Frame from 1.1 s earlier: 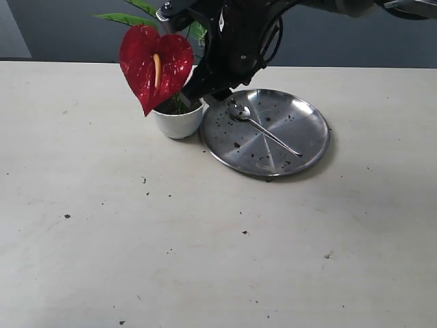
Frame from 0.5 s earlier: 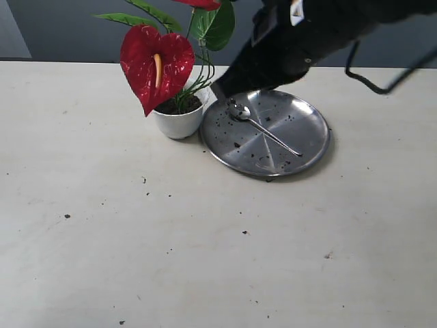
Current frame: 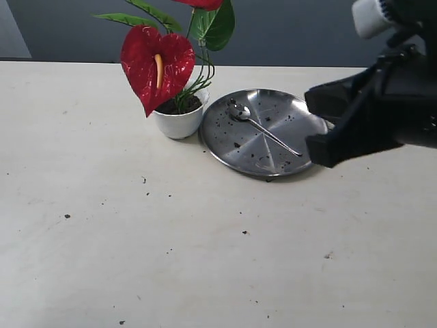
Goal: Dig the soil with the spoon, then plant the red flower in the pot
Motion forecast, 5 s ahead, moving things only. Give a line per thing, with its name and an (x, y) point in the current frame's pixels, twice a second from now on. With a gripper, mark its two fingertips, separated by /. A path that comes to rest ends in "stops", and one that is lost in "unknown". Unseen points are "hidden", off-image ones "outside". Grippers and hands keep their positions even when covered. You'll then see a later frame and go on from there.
robot's right gripper: (348, 84)/(348, 84) (376, 104)/(376, 104) (372, 113)/(372, 113) (395, 184)/(396, 184) outside outside outside stops

